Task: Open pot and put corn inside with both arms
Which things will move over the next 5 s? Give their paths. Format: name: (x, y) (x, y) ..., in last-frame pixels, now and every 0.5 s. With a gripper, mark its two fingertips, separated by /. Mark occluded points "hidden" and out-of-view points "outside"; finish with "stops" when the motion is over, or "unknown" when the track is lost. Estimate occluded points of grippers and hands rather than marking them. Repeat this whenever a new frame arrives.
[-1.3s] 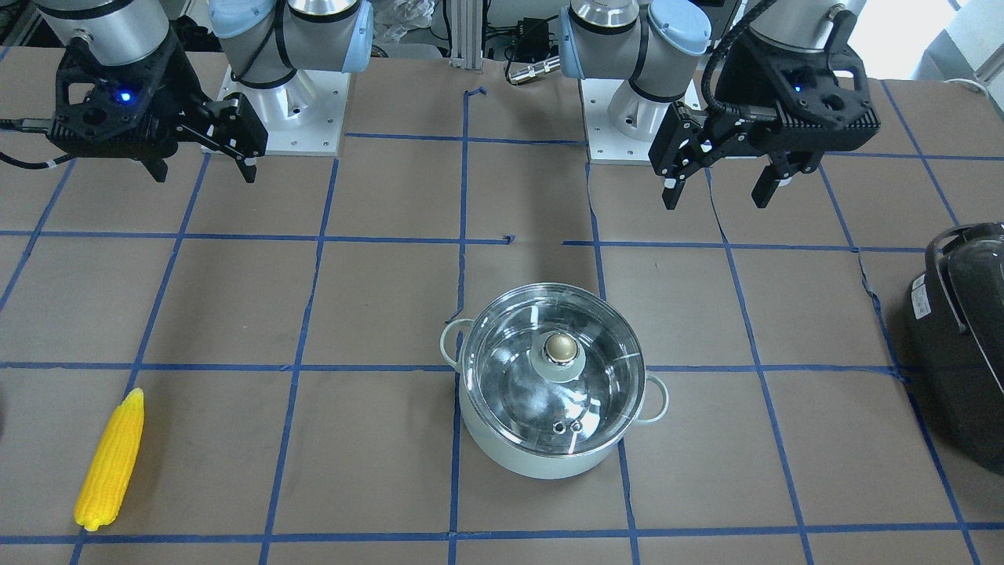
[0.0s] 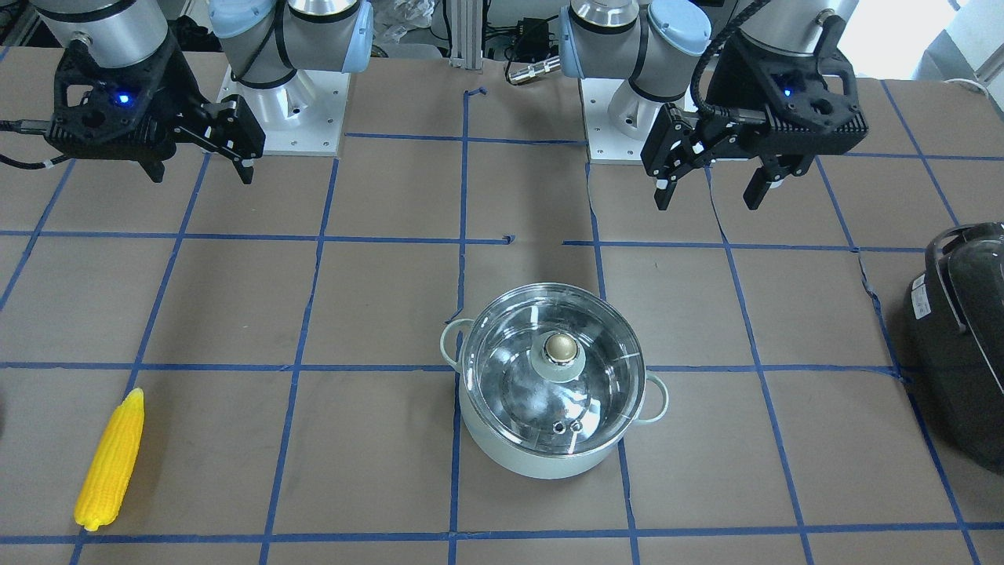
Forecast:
glass pot lid: (555, 364) (555, 364) (555, 364) (555, 364) (555, 364) (555, 364) (555, 364) (556, 364) (564, 364) (572, 364) (620, 369)
robot's left gripper: (744, 205)/(663, 206) (742, 209)/(661, 210) (722, 221)/(645, 224) (635, 303)/(559, 304) (605, 351)/(534, 354) (585, 357)/(519, 360) (582, 361)/(520, 363) (585, 358)/(527, 360) (574, 358)/(539, 359) (587, 353)/(551, 354) (725, 358)/(687, 359)
robot's right gripper: (248, 178)/(165, 176) (245, 183)/(162, 181) (244, 184)/(160, 182) (243, 184)/(159, 182) (238, 184)/(152, 181) (233, 193)/(146, 190) (240, 193)/(155, 192) (208, 215)/(125, 209) (142, 295)/(65, 286) (136, 377)/(63, 370) (142, 428)/(71, 425)

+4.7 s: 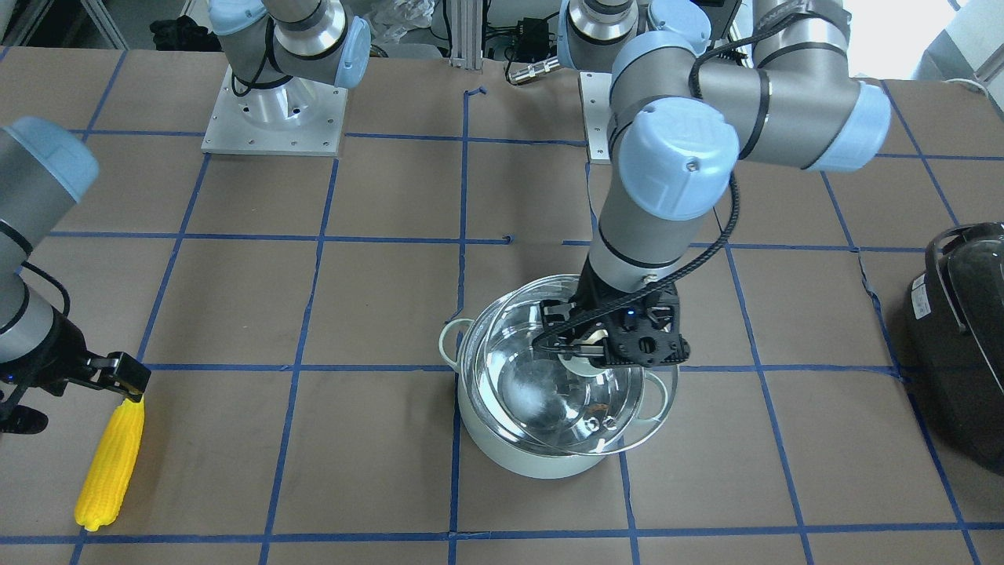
glass pot lid: (576, 364) (658, 373) (741, 383) (780, 387) (775, 385) (770, 384) stops
yellow corn cob: (111, 460) (111, 460) (111, 460) (162, 453) (266, 438) (369, 423) (451, 409) (504, 397) (558, 385) stops
robot's left gripper: (631, 352)/(593, 353) (800, 365)/(765, 365) (811, 379)/(780, 379) (788, 385)/(759, 382) (796, 382)/(767, 380) (793, 379)/(765, 377) (791, 378)/(763, 377) (810, 377)/(763, 375) (828, 366)/(770, 364) (837, 313)/(772, 308) (767, 245)/(690, 244)
robot's right gripper: (138, 406)/(66, 401) (144, 442)/(74, 439) (146, 450)/(79, 446) (133, 455)/(99, 452) (138, 452)/(113, 449) (322, 416)/(294, 414) (492, 377)/(467, 378) (559, 350)/(536, 353) (577, 342)/(521, 351) (525, 331)/(455, 335) (383, 295)/(307, 287)

